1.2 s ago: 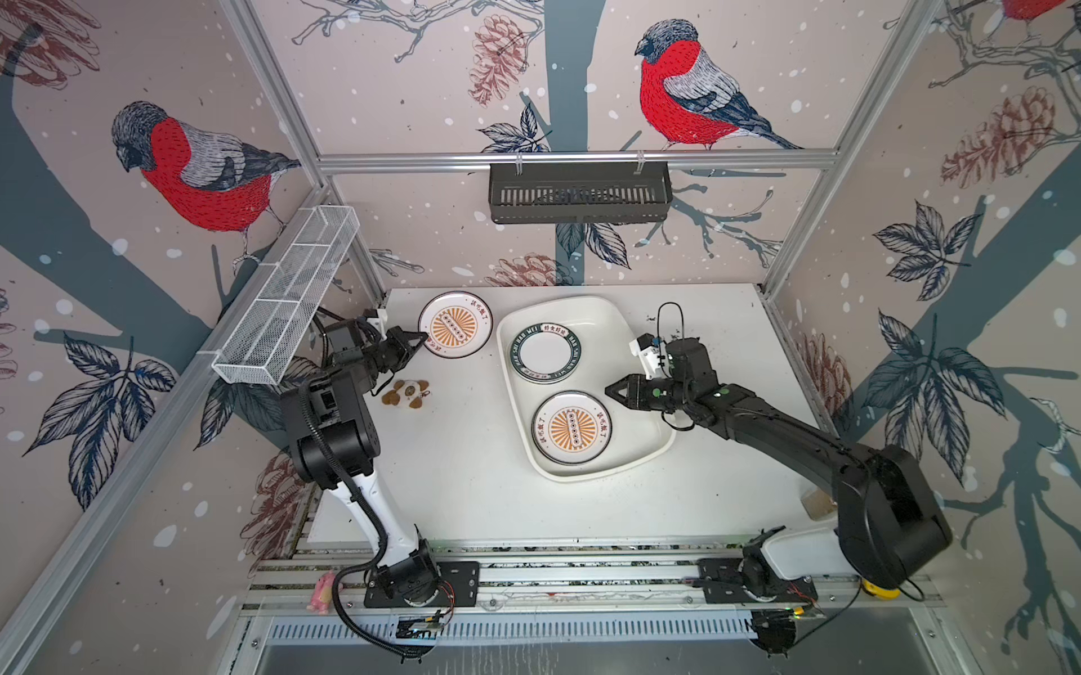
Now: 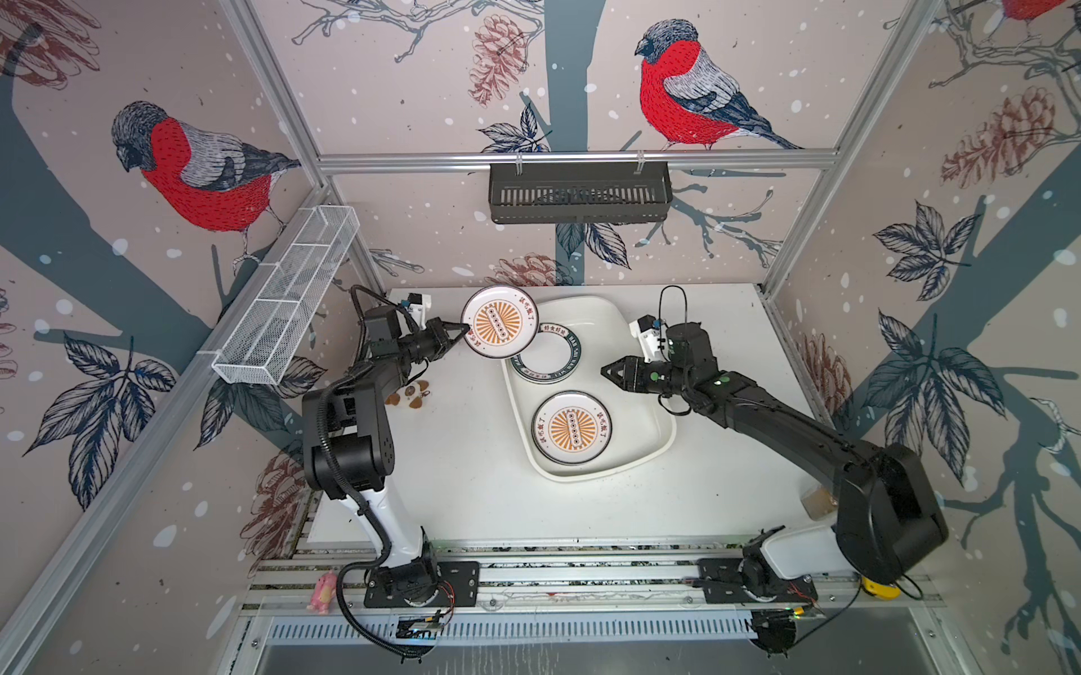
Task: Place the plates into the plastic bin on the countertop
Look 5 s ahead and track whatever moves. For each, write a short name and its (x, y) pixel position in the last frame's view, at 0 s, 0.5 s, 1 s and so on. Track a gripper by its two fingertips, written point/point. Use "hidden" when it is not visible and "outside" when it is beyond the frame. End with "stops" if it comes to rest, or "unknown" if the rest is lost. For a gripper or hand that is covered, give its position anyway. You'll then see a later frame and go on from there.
white plate with orange sunburst: (500, 321) (546, 329) (569, 341) (576, 346) (580, 350) (587, 361) (595, 374) (588, 398) (581, 412) (581, 418) (576, 422)
robot's left gripper: (468, 327)/(469, 326) (512, 324)/(513, 324) (536, 333)/(537, 333) (543, 334)/(544, 334) (548, 337)/(549, 337) (549, 341)/(550, 341) (517, 311)/(527, 312) (505, 308)/(517, 312) (506, 312)/(517, 316) stops
robot's right gripper: (601, 372)/(609, 373) (599, 360)/(609, 361) (617, 351)/(629, 353) (613, 355)/(623, 356) (612, 357)/(615, 357) (615, 360)/(616, 360) (629, 369)/(629, 369) (618, 396)/(619, 396) (610, 405)/(611, 406) (608, 411)/(611, 412) (609, 414)/(614, 416)

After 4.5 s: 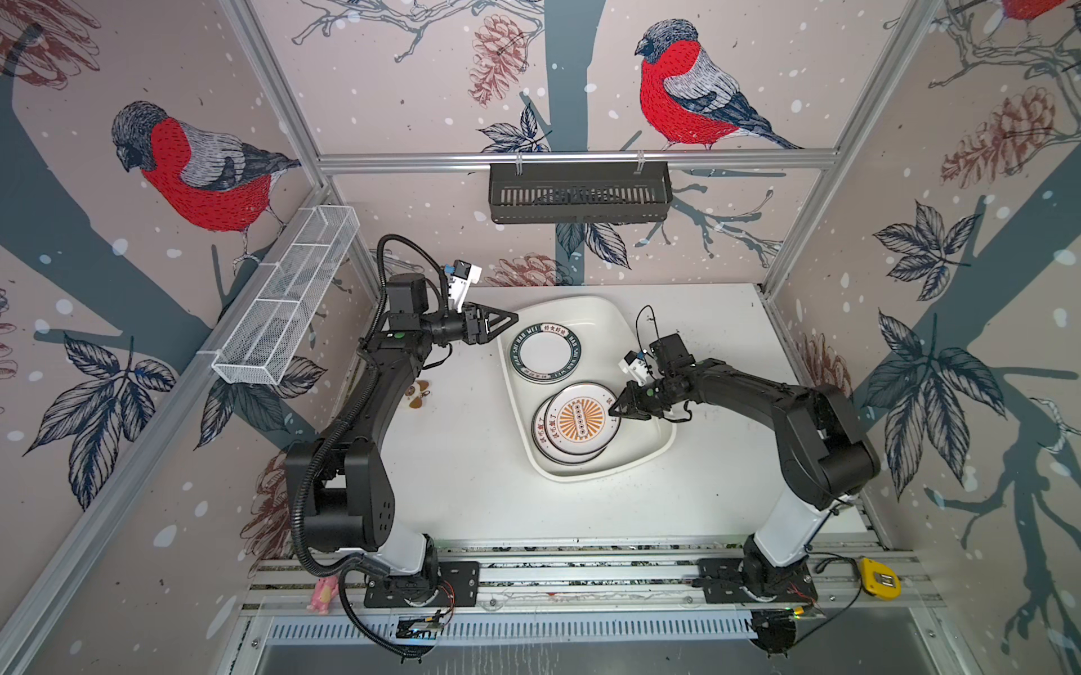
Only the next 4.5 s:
robot's left gripper: (506, 313)/(517, 317) (507, 316)/(517, 320) (507, 316)/(517, 319) (506, 315)/(517, 319) (484, 305)/(507, 314) (436, 347)/(476, 350) (424, 382)/(465, 381) (420, 390)/(460, 388) (413, 395)/(454, 392) (421, 379)/(461, 380)
robot's right gripper: (608, 411)/(611, 412) (609, 414)/(614, 416) (607, 415)/(613, 416) (609, 406)/(616, 407) (620, 369)/(630, 369) (668, 342)/(690, 348) (690, 338)/(719, 349) (714, 357)/(752, 368) (732, 378)/(772, 390) (719, 372)/(760, 380)

